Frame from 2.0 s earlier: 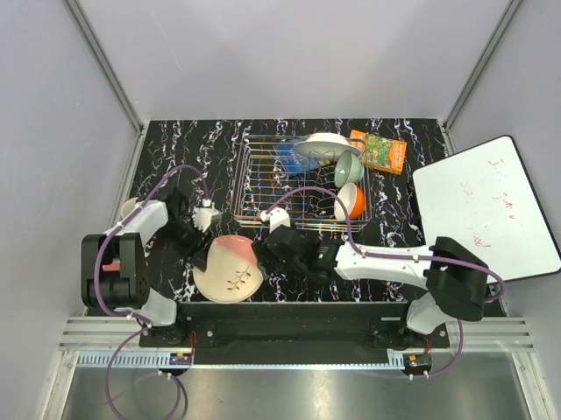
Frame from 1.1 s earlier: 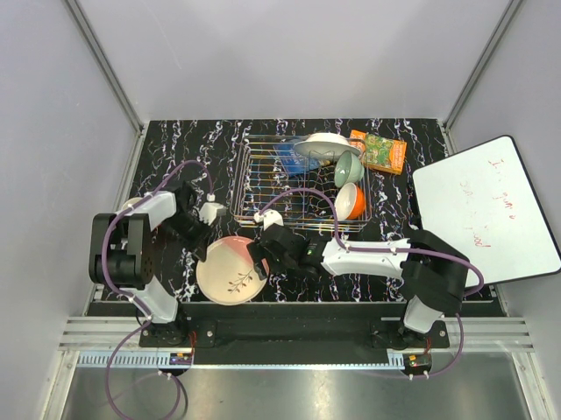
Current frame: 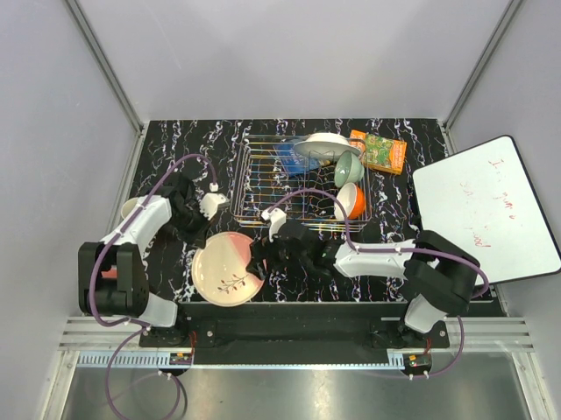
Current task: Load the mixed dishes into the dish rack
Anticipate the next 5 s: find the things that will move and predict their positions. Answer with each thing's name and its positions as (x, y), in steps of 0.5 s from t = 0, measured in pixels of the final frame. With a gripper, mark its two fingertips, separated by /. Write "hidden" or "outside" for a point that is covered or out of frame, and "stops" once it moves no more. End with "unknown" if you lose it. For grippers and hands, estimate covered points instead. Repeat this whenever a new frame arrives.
cream and pink plate: (228, 269) (228, 269) (228, 268) (227, 268) (231, 271) (234, 267) (254, 242) (287, 208) (315, 186) stops
robot's left gripper: (204, 247)/(204, 247) (205, 245)/(205, 245) (205, 243)/(205, 243) (210, 239)/(210, 239) (222, 238)/(222, 238) (222, 237)/(222, 238) (193, 171)/(219, 183) (220, 178)/(244, 185) (227, 179)/(251, 188) (225, 184)/(249, 193) (224, 185)/(247, 195)
robot's right gripper: (248, 269)/(268, 254) (246, 269)/(265, 255) (245, 263)/(259, 253) (245, 265)/(255, 259) (249, 272)/(255, 267) (253, 270)/(254, 269) (270, 247)/(272, 244) (312, 200)/(314, 196) (322, 189)/(323, 185) stops

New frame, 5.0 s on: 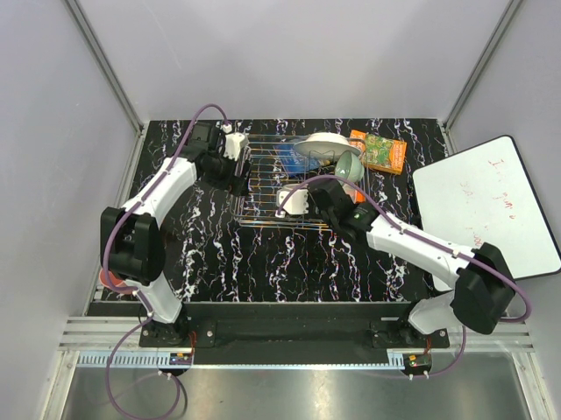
cream and pink plate: (316, 189) (315, 186) (314, 182) (313, 185) (311, 192) (310, 195) (311, 196) (309, 205) (306, 221) (304, 232) (304, 232)
wire dish rack: (302, 182) (302, 179) (302, 178) (300, 181) (296, 187) (293, 191) (293, 193) (293, 200) (292, 214) (290, 224) (290, 224)
white deep plate: (326, 146) (326, 145) (326, 144) (324, 145) (319, 149) (315, 152) (315, 153) (317, 161) (315, 175) (311, 183) (311, 183)
green bowl: (349, 169) (349, 167) (349, 166) (346, 168) (342, 170) (339, 172) (339, 173) (340, 182) (339, 197) (337, 205) (337, 205)
orange bowl: (350, 201) (349, 200) (348, 199) (347, 201) (346, 205) (345, 207) (345, 209) (345, 219) (343, 235) (342, 244) (342, 244)
robot's left gripper: (224, 185)/(247, 195) (224, 188)/(246, 198) (223, 188)/(246, 198) (223, 196)/(246, 209) (223, 208)/(243, 227) (223, 211)/(240, 232) (227, 215)/(239, 231) (226, 219)/(236, 233) (219, 231)/(227, 246) (200, 224)/(218, 248) (130, 220)/(159, 231)
robot's right gripper: (324, 191)/(324, 187) (318, 182)/(321, 170) (320, 184)/(328, 165) (324, 191)/(345, 171) (331, 196)/(351, 180) (334, 198)/(353, 185) (340, 201)/(357, 189) (339, 206)/(356, 195) (338, 207)/(355, 196) (332, 212)/(352, 198) (331, 211)/(356, 196)

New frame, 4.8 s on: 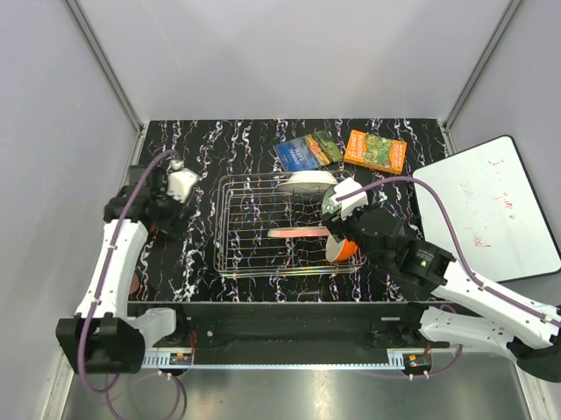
orange mug: (139, 214) (139, 215) (143, 217) (147, 217) (200, 175) (220, 194) (223, 207) (225, 206) (225, 201) stops
robot's left gripper: (157, 212)/(184, 229) (133, 219)/(159, 229) (146, 221)/(154, 225) (156, 223)/(156, 223) (201, 181)/(202, 181) (216, 203)/(216, 203) (220, 221)/(220, 222) (222, 222)/(222, 223) (222, 215)/(222, 216) stops
robot's right gripper: (329, 215)/(353, 199) (335, 210)/(358, 198) (336, 211)/(357, 200) (325, 216)/(358, 200) (278, 223)/(303, 208) (277, 197)/(287, 202) (256, 195)/(256, 208) (252, 190)/(248, 204) (242, 193)/(239, 206) (226, 189)/(220, 204) (224, 192)/(218, 207)

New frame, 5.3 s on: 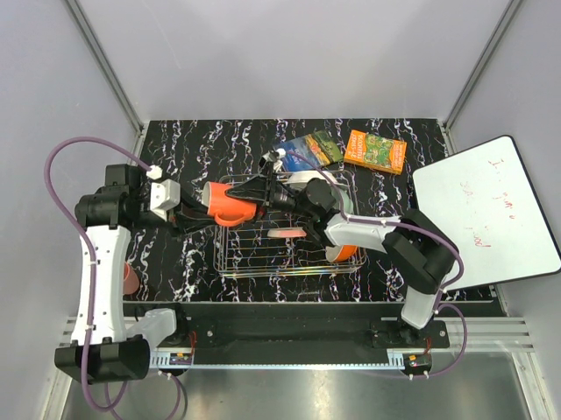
orange mug: (231, 203) (237, 205) (244, 201) (252, 195) (249, 206) (251, 212) (250, 214) (250, 211) stops
robot's left gripper: (223, 217)/(224, 219) (213, 196)/(218, 227) (183, 179)/(197, 210) (168, 192)/(186, 210) (165, 200)/(184, 217) (165, 201)/(184, 219) (163, 199)/(183, 217) (163, 199)/(182, 217) (150, 206)/(173, 225) (119, 245)/(148, 262) (119, 275)/(151, 289)
robot's right gripper: (226, 195)/(221, 210) (232, 198)/(233, 213) (231, 185)/(251, 189) (245, 202)/(270, 195) (235, 206)/(259, 194) (241, 216)/(263, 202) (239, 216)/(261, 202) (234, 213)/(257, 196) (237, 207)/(260, 189) (234, 194)/(261, 174) (248, 202)/(276, 183)

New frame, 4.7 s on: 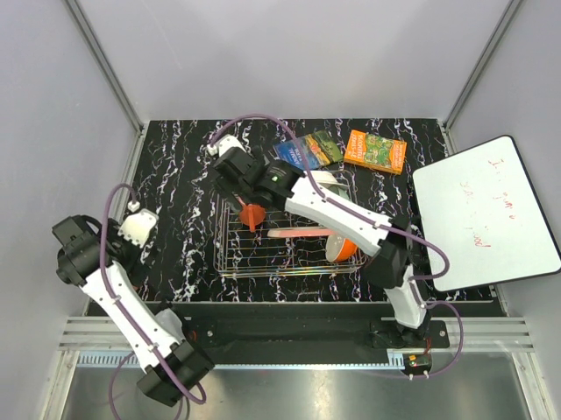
pink cup: hidden hidden hidden (125, 234) (173, 213) (212, 191) (220, 181) (230, 174) (237, 168) (236, 167) (232, 167)
robot's left gripper: (116, 254)/(146, 271) (122, 281)/(153, 292) (118, 274)/(145, 282) (138, 274)/(139, 274) (168, 197)/(169, 198) (217, 203)/(217, 204) (221, 197)/(221, 198) (227, 183)/(227, 184) (237, 179)/(237, 180) (237, 171)/(235, 184) (194, 165)/(199, 180)
robot's right gripper: (238, 199)/(265, 179) (249, 204)/(277, 185) (251, 208)/(278, 190) (251, 207)/(278, 190) (239, 206)/(266, 196) (227, 194)/(243, 195) (226, 194)/(241, 198) (227, 194)/(239, 202) (234, 162)/(231, 175) (231, 163)/(231, 172) (235, 155)/(252, 155)

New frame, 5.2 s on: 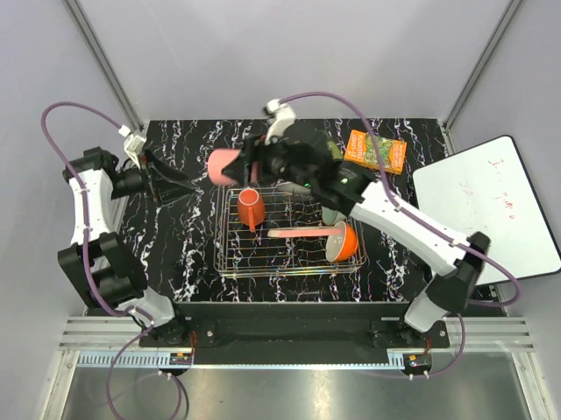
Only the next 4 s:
pink cup: (231, 167) (237, 226) (238, 233) (244, 243) (247, 246) stops
robot's left gripper: (189, 177)/(195, 190) (164, 210)/(185, 213) (143, 210)/(172, 209) (143, 213)/(172, 210) (143, 211)/(172, 208) (146, 209)/(174, 206) (147, 208)/(175, 206) (150, 205)/(178, 204) (158, 202)/(186, 204)
robot's right gripper: (225, 173)/(247, 167) (227, 233)/(247, 217) (228, 238)/(246, 221) (236, 248)/(253, 232) (240, 255)/(256, 238) (237, 259)/(259, 237) (230, 252)/(252, 228) (257, 247)/(283, 224) (305, 213)/(341, 203)

